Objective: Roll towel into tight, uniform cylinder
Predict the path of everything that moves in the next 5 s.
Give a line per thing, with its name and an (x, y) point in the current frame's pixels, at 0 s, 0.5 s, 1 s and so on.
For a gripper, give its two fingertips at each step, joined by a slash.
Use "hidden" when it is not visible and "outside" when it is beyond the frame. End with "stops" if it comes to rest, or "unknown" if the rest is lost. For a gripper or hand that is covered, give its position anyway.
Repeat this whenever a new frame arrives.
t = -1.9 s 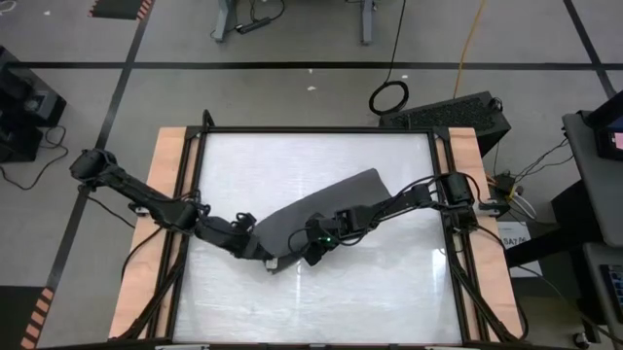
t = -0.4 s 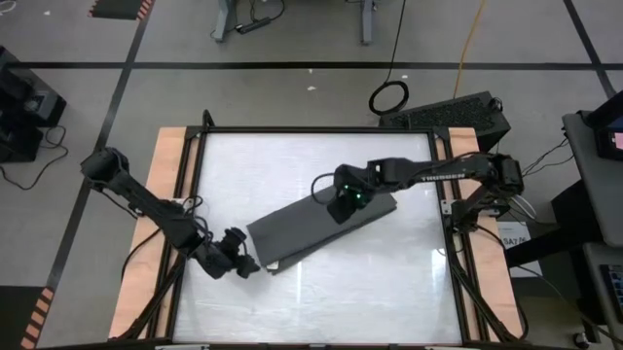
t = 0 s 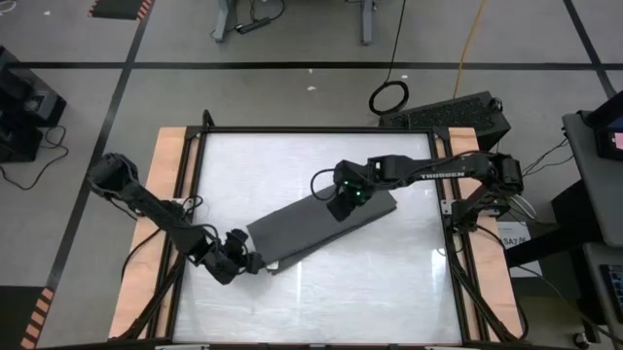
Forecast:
robot's left gripper: (255, 264)/(265, 266) (267, 262)/(267, 262) (273, 261)/(273, 261) (278, 261)/(278, 261) (275, 259)/(275, 259) (281, 262)/(281, 262) (277, 269)/(277, 269) (274, 271)/(274, 271) (276, 275)/(281, 274) (263, 266)/(268, 269) (269, 268)/(273, 272)
robot's right gripper: (339, 207)/(341, 205) (320, 223)/(321, 222) (307, 263)/(308, 261) (299, 276)/(299, 276) (297, 273)/(297, 273) (300, 264)/(300, 264) (301, 263)/(301, 263) (301, 262)/(301, 262) (302, 263)/(302, 263) (307, 276)/(307, 276) (301, 253)/(301, 253)

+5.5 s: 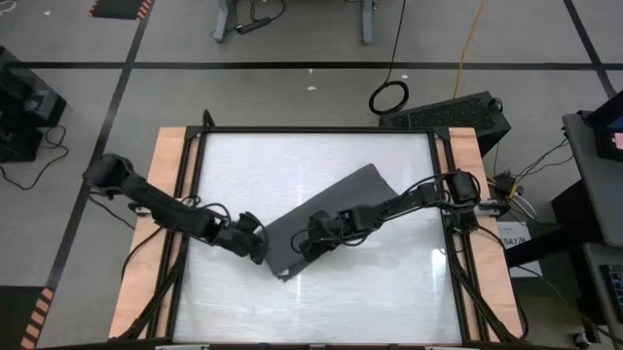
gray folded towel: (326, 222) (326, 224) (325, 227) (324, 228) (324, 228) (323, 228) (322, 228) (322, 232) (324, 238) (327, 241) (325, 245)
robot's left gripper: (263, 244)/(268, 249) (263, 257)/(268, 261) (269, 248)/(274, 252) (267, 261)/(272, 265) (283, 241)/(289, 245) (292, 234)/(298, 237) (294, 247)/(301, 249) (285, 258)/(292, 260) (275, 267)/(281, 271) (281, 246)/(284, 252) (263, 253)/(266, 260)
robot's right gripper: (313, 247)/(313, 247) (335, 233)/(335, 233) (357, 193)/(357, 193) (364, 194)/(364, 194) (358, 204)/(358, 204) (347, 198)/(347, 198) (354, 199)/(354, 199) (367, 209)/(367, 209) (368, 223)/(368, 223) (365, 213)/(365, 213) (376, 220)/(376, 220)

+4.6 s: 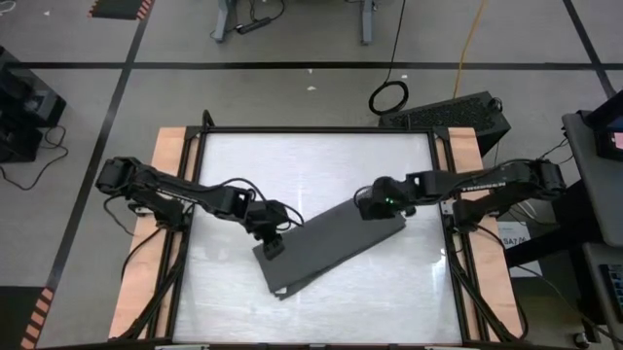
gray folded towel: (328, 242) (325, 246) (312, 246) (311, 242) stops
robot's left gripper: (280, 241)/(283, 248) (260, 256)/(264, 263) (256, 283)/(260, 289) (297, 239)/(302, 243) (307, 194)/(310, 200) (331, 192)/(333, 199) (319, 190)/(321, 194) (319, 191)/(324, 196) (322, 193)/(327, 197) (332, 169)/(338, 172) (327, 169)/(334, 175)
robot's right gripper: (369, 216)/(369, 216) (375, 220)/(375, 220) (358, 216)/(358, 216) (352, 203)/(352, 203) (370, 190)/(370, 190) (372, 195)/(372, 195) (374, 200)/(374, 200) (372, 204)/(380, 206) (368, 199)/(377, 201) (366, 200)/(371, 201) (367, 197)/(367, 197)

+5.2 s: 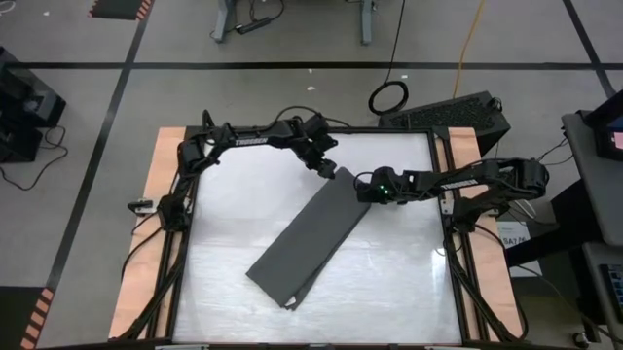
gray folded towel: (312, 239) (312, 239) (311, 241) (311, 241) (311, 240) (311, 240) (309, 240) (307, 240) (306, 238) (310, 227) (313, 216)
robot's left gripper: (327, 172)/(334, 178) (329, 172)/(334, 177) (333, 175)/(338, 182) (338, 183)/(340, 187) (337, 176)/(337, 176) (328, 172)/(332, 176) (330, 170)/(334, 174) (328, 176)/(328, 176) (328, 173)/(328, 173) (325, 157)/(325, 157) (308, 158)/(310, 159)
robot's right gripper: (367, 197)/(367, 197) (367, 197)/(367, 197) (366, 200)/(366, 200) (366, 201)/(366, 201) (365, 200)/(366, 200) (363, 195)/(364, 195) (360, 193)/(360, 193) (357, 195)/(357, 195) (352, 185)/(352, 185) (353, 172)/(353, 172) (352, 165)/(353, 165)

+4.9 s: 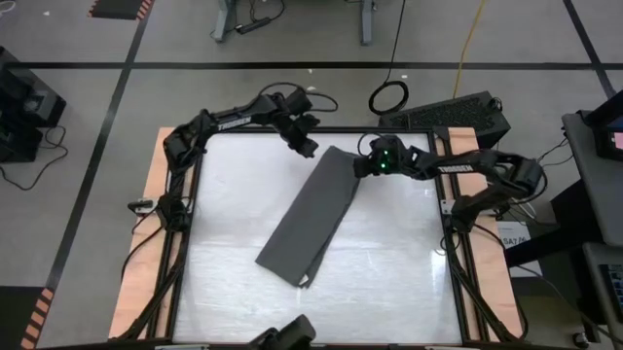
gray folded towel: (312, 217) (313, 213) (314, 209) (314, 206) (316, 210) (319, 215) (320, 215) (320, 218) (321, 223) stops
robot's left gripper: (313, 156)/(314, 156) (288, 177)/(290, 179) (281, 192)/(282, 194) (286, 216)/(287, 217) (286, 242)/(288, 244) (295, 261)/(297, 262) (300, 264)/(302, 265) (287, 273)/(289, 274) (303, 292)/(304, 293) (298, 294)/(298, 296) (283, 291)/(284, 294)
robot's right gripper: (354, 165)/(355, 165) (349, 151)/(352, 151) (357, 152)/(366, 151) (351, 159)/(356, 159) (350, 167)/(350, 167) (346, 164)/(346, 164) (348, 173)/(348, 173) (335, 226)/(335, 226) (342, 254)/(342, 254) (343, 282)/(343, 282) (327, 280)/(327, 280)

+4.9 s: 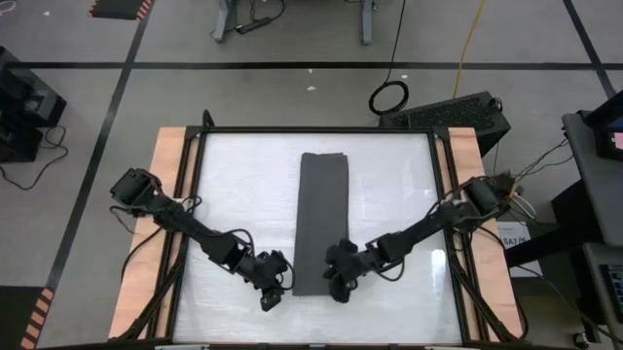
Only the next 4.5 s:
robot's left gripper: (283, 291)/(284, 293) (288, 297)/(288, 300) (294, 291)/(289, 307) (300, 289)/(292, 304) (301, 283)/(293, 298) (305, 290)/(297, 306) (302, 293)/(293, 307) (302, 293)/(294, 308) (305, 288)/(298, 304) (290, 295)/(283, 312)
robot's right gripper: (324, 277)/(324, 277) (328, 286)/(328, 286) (362, 290)/(354, 273) (363, 301)/(350, 280) (357, 293)/(344, 276) (346, 296)/(333, 277) (350, 304)/(336, 285) (344, 306)/(331, 286) (340, 300)/(335, 291) (338, 295)/(337, 294)

